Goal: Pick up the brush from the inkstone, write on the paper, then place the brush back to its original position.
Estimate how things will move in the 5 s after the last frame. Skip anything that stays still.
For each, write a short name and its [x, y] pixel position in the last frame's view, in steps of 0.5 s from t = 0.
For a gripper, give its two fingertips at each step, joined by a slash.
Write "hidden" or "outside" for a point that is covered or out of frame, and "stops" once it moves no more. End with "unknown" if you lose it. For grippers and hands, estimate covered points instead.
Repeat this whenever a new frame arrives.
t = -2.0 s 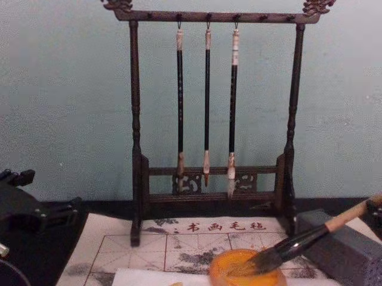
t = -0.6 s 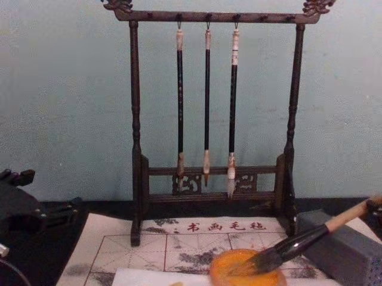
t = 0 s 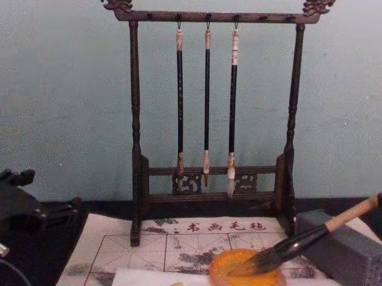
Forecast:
robot's right gripper: outside outside outside outside [372, 174]/outside [363, 174]/[377, 210] [364, 175]/[377, 212] [365, 175]/[377, 212] [365, 177]/[376, 210] [368, 186]/[373, 202] [371, 191]/[373, 198]

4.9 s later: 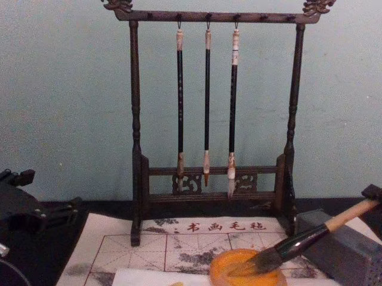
large calligraphy brush with wooden handle: [309, 237] [309, 237] [312, 229] [312, 212] [294, 202] [267, 210] [242, 220] [216, 229] [193, 239] [180, 246] [170, 252]
robot's right gripper: [371, 191]/[373, 198] [371, 191]/[373, 198] [376, 185]/[378, 192] [377, 168]/[379, 175] [355, 148]/[357, 155] [322, 153]/[324, 160] [295, 155]/[298, 162] [262, 158]/[265, 165] [236, 167]/[239, 173] [219, 172]/[223, 177] [206, 175]/[210, 179]

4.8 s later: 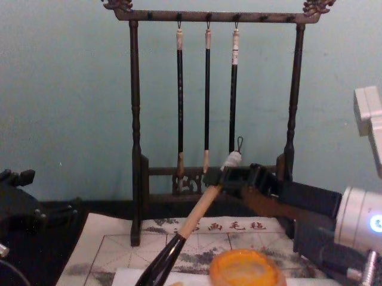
large calligraphy brush with wooden handle: [171, 250] [168, 256] [167, 260] [175, 256] [182, 252] [192, 244] [202, 230] [206, 221] [210, 221] [224, 217] [250, 208]
robot's right gripper: [210, 174]/[214, 179] [202, 177]/[206, 182] [201, 183]/[205, 187] [207, 181]/[212, 185] [217, 176]/[221, 180] [228, 169]/[233, 173] [242, 157]/[246, 162] [248, 150]/[252, 155] [249, 151]/[253, 156] [265, 150]/[269, 155] [295, 147]/[299, 152]

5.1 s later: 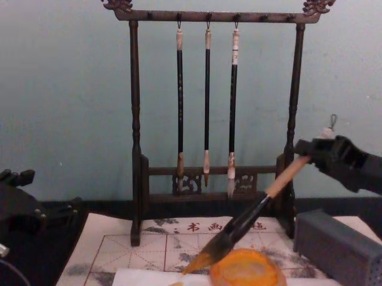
large calligraphy brush with wooden handle: [255, 207] [281, 209] [302, 213] [304, 218] [303, 224] [302, 230] [302, 232] stops
robot's right gripper: [302, 146]/[306, 152] [336, 145]/[340, 151] [356, 156]/[360, 163] [357, 166]/[361, 172] [355, 172]/[358, 179] [352, 179]/[355, 186] [352, 186]/[356, 193] [354, 189]/[357, 196] [354, 190]/[358, 196] [348, 182]/[360, 203] [345, 175]/[364, 209]

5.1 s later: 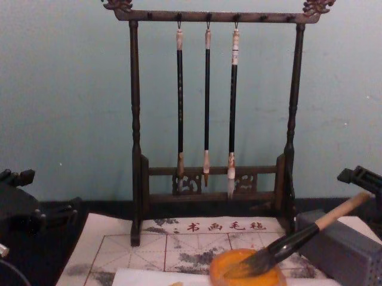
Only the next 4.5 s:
robot's right gripper: [345, 175]/[364, 209] [346, 173]/[365, 208] [366, 172]/outside outside outside stops

